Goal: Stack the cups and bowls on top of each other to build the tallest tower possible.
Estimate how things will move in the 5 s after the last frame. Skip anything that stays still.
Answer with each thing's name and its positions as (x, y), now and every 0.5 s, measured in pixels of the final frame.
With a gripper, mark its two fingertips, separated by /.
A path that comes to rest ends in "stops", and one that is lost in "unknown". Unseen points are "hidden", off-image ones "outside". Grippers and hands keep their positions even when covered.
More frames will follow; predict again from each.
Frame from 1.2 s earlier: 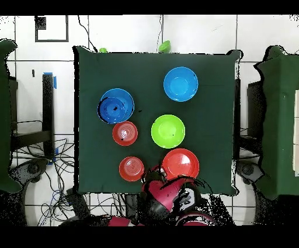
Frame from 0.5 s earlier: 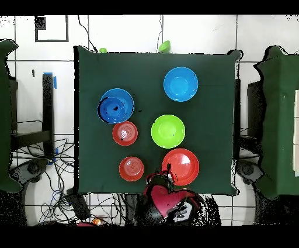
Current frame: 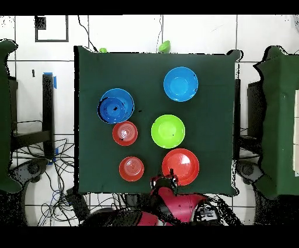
green bowl: (168, 131) (168, 131) (168, 131) (168, 131) (168, 131) (168, 131) (168, 131) (168, 131) (168, 131) (167, 133) (164, 140)
gripper: (162, 171)/(170, 169) (155, 179)/(164, 178) (146, 187)/(155, 185) (145, 194)/(153, 192) (146, 192)/(155, 191) (151, 182)/(160, 180) (155, 175)/(164, 173) (157, 165)/(166, 163) (157, 149)/(166, 147) (155, 143)/(163, 140) (151, 147)/(159, 144)

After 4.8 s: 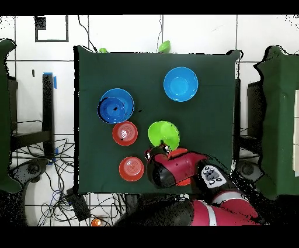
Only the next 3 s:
green bowl: (164, 137) (164, 144) (166, 144) (170, 143) (179, 139) (183, 141) (165, 147)
gripper: (152, 145)/(160, 142) (152, 148)/(159, 145) (153, 147)/(157, 146) (154, 147)/(158, 146) (166, 149)/(166, 149) (177, 150)/(177, 150) (176, 150)/(176, 150)

